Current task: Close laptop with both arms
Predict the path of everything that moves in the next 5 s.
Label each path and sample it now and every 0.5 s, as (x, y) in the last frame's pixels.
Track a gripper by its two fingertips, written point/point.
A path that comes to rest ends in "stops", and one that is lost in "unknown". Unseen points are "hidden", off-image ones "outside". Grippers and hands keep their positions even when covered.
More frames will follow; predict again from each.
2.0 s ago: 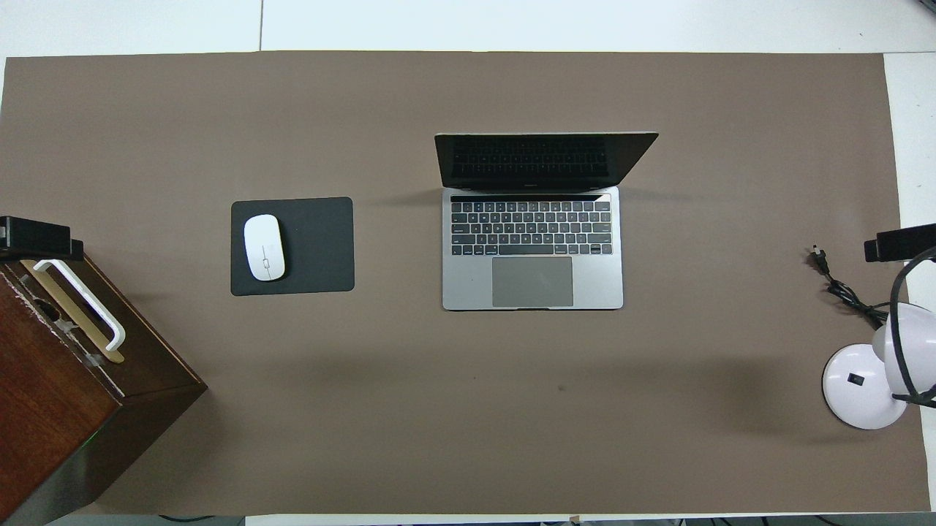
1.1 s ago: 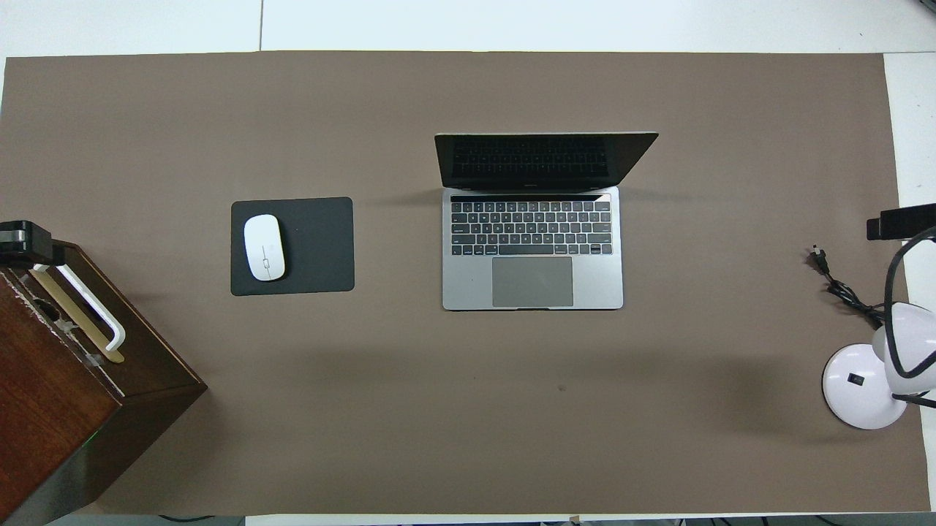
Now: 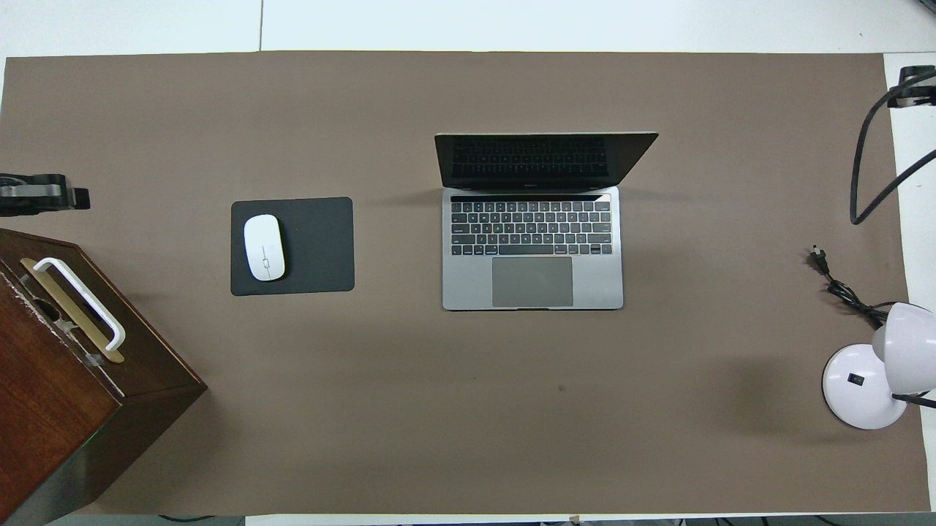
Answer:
silver laptop: (537, 221) (537, 221) (537, 221) (537, 221) (537, 221) (537, 221) (537, 221) (537, 226) (534, 243) stops
robot's left gripper: (81, 196)/(80, 196) (202, 182)/(201, 182) (339, 230)/(338, 230) (429, 251)/(428, 250) (453, 256)/(452, 256) (461, 267)/(461, 267) (459, 272)/(458, 272) (458, 277)/(458, 277) (456, 279)/(455, 279) stops
robot's right gripper: (897, 95)/(896, 95) (874, 29)/(873, 29) outside (648, 11)/(647, 11) (566, 50)/(565, 50) (547, 71)/(546, 71) (552, 97)/(551, 97) (552, 131)/(551, 131) (551, 173)/(550, 173) (546, 223)/(545, 223) (546, 254)/(545, 254)

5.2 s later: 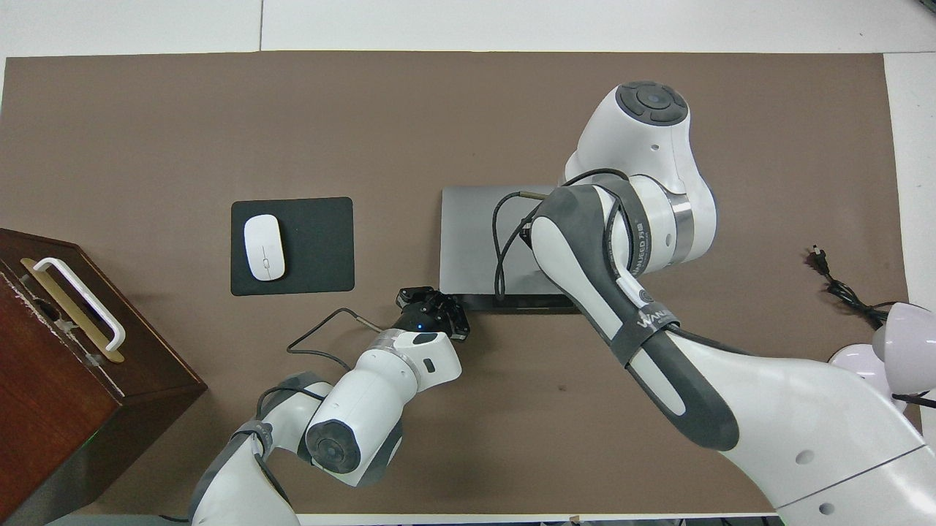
robot's left gripper: (454, 285)/(453, 284) (454, 285)/(453, 284) (454, 285)/(453, 284) (454, 285)/(453, 284) (454, 285)/(453, 284) (448, 285)/(447, 285) (421, 288)/(420, 288) (351, 311)/(350, 311) (251, 311)/(251, 311) (141, 300)/(113, 298) (101, 273)/(27, 277)
robot's right gripper: (547, 261)/(547, 261) (552, 274)/(552, 274) (554, 279)/(553, 279) (558, 271)/(558, 271) (620, 210)/(619, 209) (820, 129)/(772, 124) outside/(871, 102) outside/(882, 156) outside/(866, 178) outside/(865, 180) outside/(872, 193)

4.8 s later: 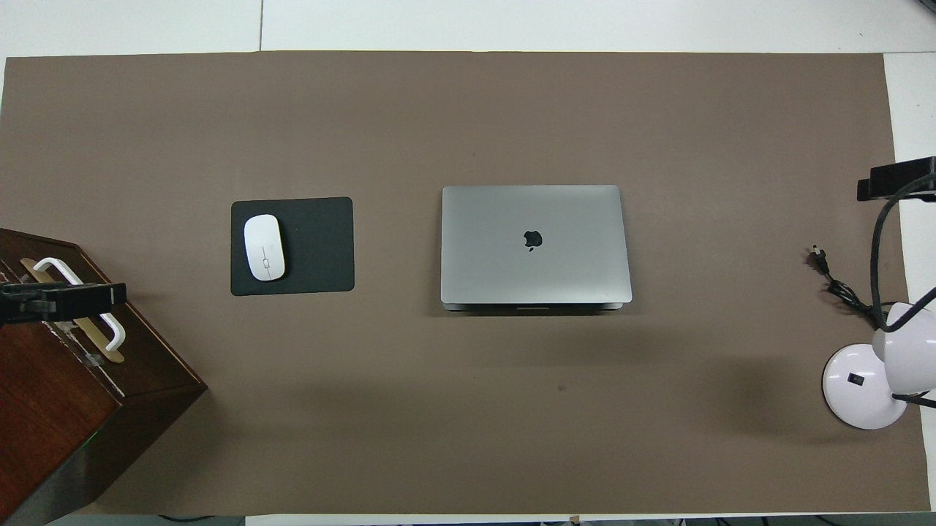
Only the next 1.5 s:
robot's left gripper: (115, 290)/(54, 291) (75, 236)/outside (80, 208)/(4, 217) (97, 228)/(23, 237)
robot's right gripper: outside/(864, 190) outside/(875, 192) outside/(865, 197) outside/(853, 224)

